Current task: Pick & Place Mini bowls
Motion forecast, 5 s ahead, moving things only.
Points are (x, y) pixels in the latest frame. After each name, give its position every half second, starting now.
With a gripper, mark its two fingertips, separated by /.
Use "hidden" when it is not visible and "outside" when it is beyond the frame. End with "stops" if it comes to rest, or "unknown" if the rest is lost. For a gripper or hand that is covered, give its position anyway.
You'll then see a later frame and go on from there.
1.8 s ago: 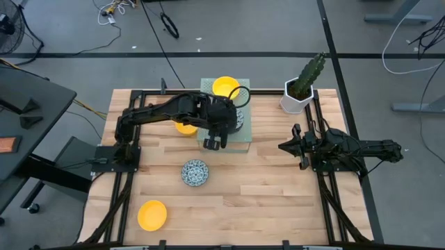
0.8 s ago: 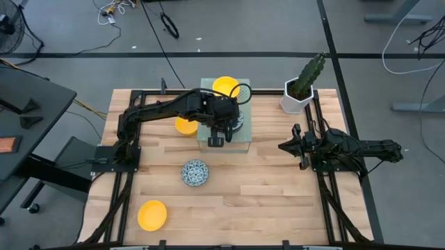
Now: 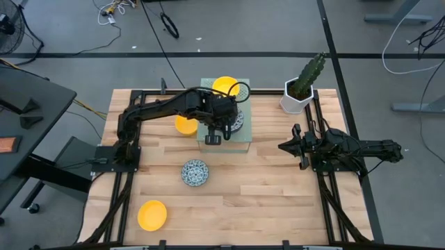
robot's left gripper: (222, 124)/(222, 124) (215, 122)/(215, 122) (209, 121)/(209, 121) (206, 131)/(206, 131) (193, 152)/(193, 152) (182, 159)/(182, 159) (180, 153)/(180, 153) (179, 135)/(179, 135) (175, 123)/(175, 123) (174, 119)/(176, 119) (173, 120)/(179, 122)

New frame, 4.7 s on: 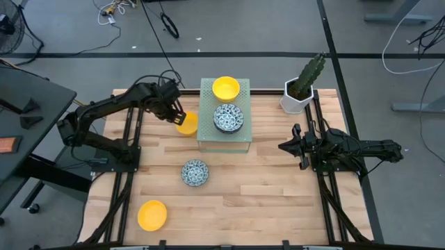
yellow mini bowl: (187, 123) (187, 123) (187, 123) (187, 123) (187, 123) (187, 123) (186, 124) (183, 123) (182, 109) (184, 95) (194, 83)
robot's left gripper: (173, 118)/(176, 119) (173, 121)/(180, 123) (175, 120)/(182, 121) (176, 122)/(182, 123) (174, 124)/(180, 125) (176, 124)/(180, 124) (178, 124)/(179, 124) (172, 122)/(172, 122) (167, 112)/(167, 112) (173, 93)/(173, 93) (184, 79)/(184, 79)

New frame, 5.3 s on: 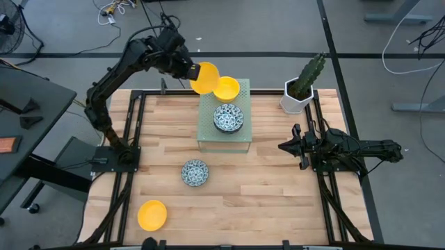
yellow mini bowl: (204, 78) (217, 81) (220, 79) (223, 80) (223, 82) stops
robot's left gripper: (194, 76)/(194, 76) (207, 79)/(207, 79) (212, 76)/(212, 77) (214, 79)/(214, 79) (214, 82)/(214, 82) (213, 82)/(213, 82) (213, 82)/(214, 82) (213, 81)/(215, 81) (213, 81)/(218, 81) (213, 80)/(218, 82) (211, 69)/(216, 71)

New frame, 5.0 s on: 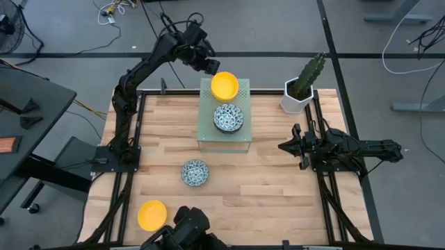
robot's left gripper: (211, 69)/(216, 71) (217, 69)/(219, 70) (220, 73)/(220, 73) (220, 77)/(220, 77) (217, 76)/(217, 76) (215, 81)/(215, 81) (208, 86)/(208, 87) (210, 101)/(210, 101) (214, 107)/(214, 107) (205, 91)/(205, 91) (193, 99)/(193, 99)

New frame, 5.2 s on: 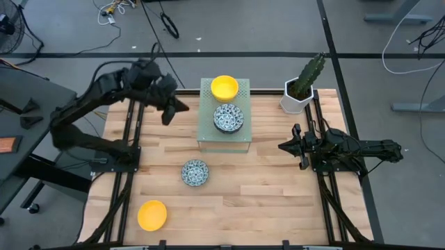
robot's left gripper: (189, 109)/(189, 109) (181, 122)/(181, 123) (179, 141)/(179, 141) (178, 150)/(178, 150) (179, 159)/(179, 159) (179, 166)/(179, 166) (178, 175)/(178, 176) (183, 181)/(184, 183) (187, 180)/(184, 186) (189, 180)/(182, 187) (190, 178)/(184, 185)

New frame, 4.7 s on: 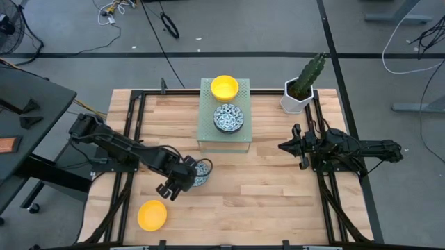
blue patterned mini bowl: (195, 173) (195, 173) (195, 173) (195, 173) (196, 172) (197, 173) (198, 173) (205, 174) (212, 163) (216, 137) (222, 113)
robot's left gripper: (189, 180)/(182, 187) (191, 177)/(185, 184) (192, 180)/(185, 187) (190, 183)/(187, 187) (190, 183)/(188, 186) (190, 184)/(189, 185) (190, 186)/(190, 186) (197, 185)/(197, 185) (203, 178)/(203, 178) (210, 150)/(210, 150) (215, 125)/(215, 125)

